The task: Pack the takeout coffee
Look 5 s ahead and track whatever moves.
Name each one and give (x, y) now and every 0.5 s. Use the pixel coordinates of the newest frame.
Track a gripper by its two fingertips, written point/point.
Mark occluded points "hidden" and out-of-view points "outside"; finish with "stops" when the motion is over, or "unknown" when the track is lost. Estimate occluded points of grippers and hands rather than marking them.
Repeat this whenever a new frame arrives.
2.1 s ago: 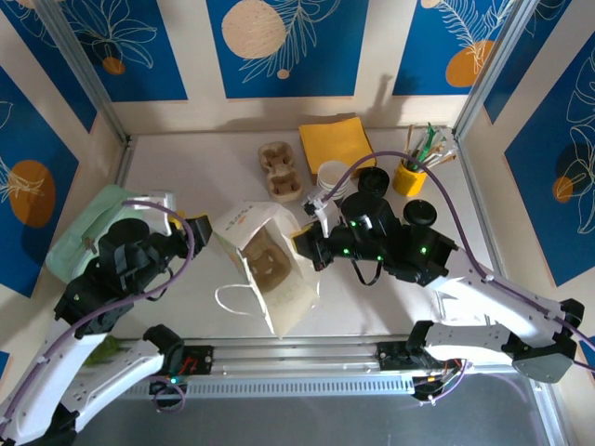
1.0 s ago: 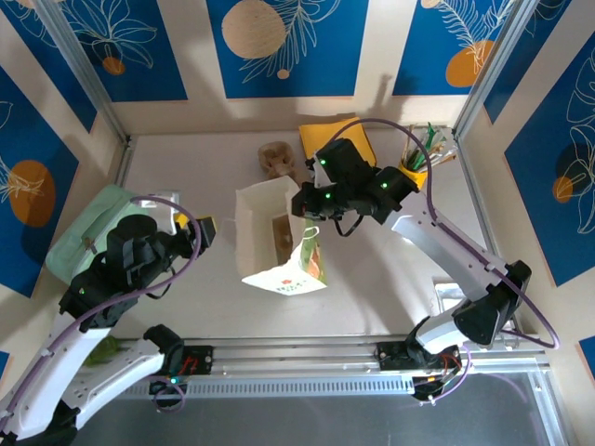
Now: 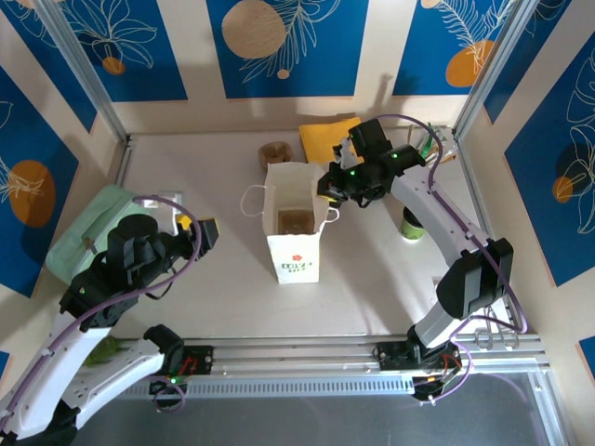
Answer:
robot's left gripper: (193, 217)/(215, 219) (195, 217)/(217, 219) (194, 217)/(217, 219) (183, 222)/(218, 222) (184, 225)/(221, 225) stops
robot's right gripper: (319, 195)/(320, 195) (325, 186)/(332, 189) (335, 177)/(356, 186) (410, 178)/(439, 199) (406, 196)/(435, 215) (413, 201)/(442, 216) (411, 207)/(440, 220) (412, 209)/(439, 220) stops

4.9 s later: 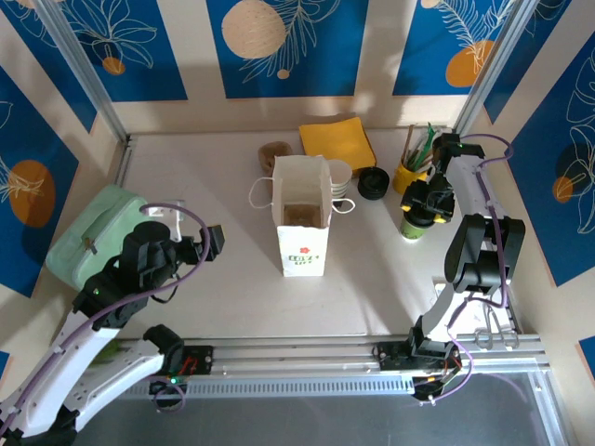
green coffee cup with black lid: (417, 219) (417, 219) (417, 219) (410, 220) (393, 222) (385, 226) (383, 230) (381, 229) (377, 210) (365, 188) (349, 174)
robot's left gripper: (181, 227)/(218, 227) (182, 227)/(218, 227) (182, 228)/(218, 228) (182, 228)/(218, 228) (182, 228)/(218, 228) (182, 228)/(219, 228) (182, 228)/(219, 228) (182, 228)/(218, 228) (187, 230)/(222, 230) (196, 231)/(230, 232) (198, 233)/(233, 234)
robot's right gripper: (409, 211)/(435, 220) (408, 211)/(435, 219) (409, 212)/(433, 219) (402, 213)/(426, 219) (387, 214)/(412, 217) (375, 224)/(400, 226) (374, 225)/(400, 228) (375, 226)/(400, 227) (371, 202)/(398, 203) (362, 188)/(390, 188) (341, 172)/(369, 171)

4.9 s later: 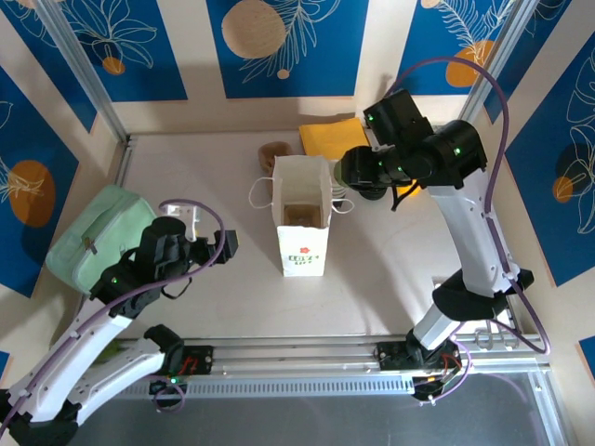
green coffee cup with black lid: (352, 172) (336, 185) (320, 198) (304, 211) (306, 213) (308, 215) (310, 217) (310, 218) (310, 218) (310, 221) (313, 222)
robot's left gripper: (198, 232)/(232, 233) (203, 235)/(236, 236) (216, 241)/(247, 244) (230, 242)/(259, 248) (247, 239)/(275, 247) (268, 247)/(294, 259) (269, 242)/(294, 257) (254, 241)/(281, 256) (251, 243)/(278, 258) stops
robot's right gripper: (352, 171)/(380, 171) (309, 188)/(336, 185) (297, 206)/(323, 201) (295, 211)/(320, 206) (297, 213)/(321, 208) (302, 214)/(327, 209) (302, 215)/(326, 209) (301, 218)/(324, 211) (301, 219)/(324, 212) (302, 225)/(324, 218) (305, 230)/(327, 223)

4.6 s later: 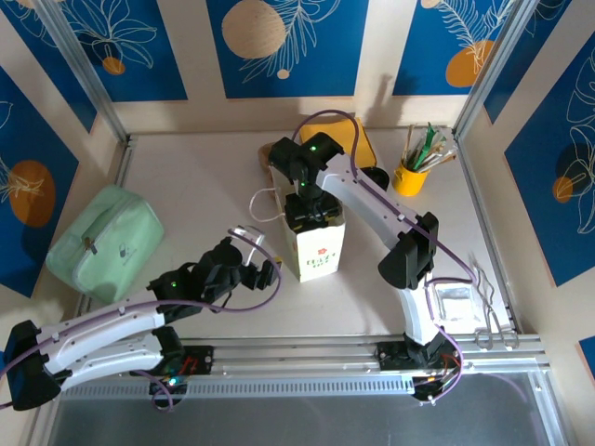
white paper bag: (308, 221) (312, 223) (317, 225) stops
robot's right gripper: (302, 226)/(324, 219) (307, 232)/(328, 224) (312, 232)/(334, 225) (311, 234)/(333, 228) (310, 234)/(332, 227) (311, 235)/(333, 228) (312, 235)/(334, 230) (314, 238)/(336, 233) stops

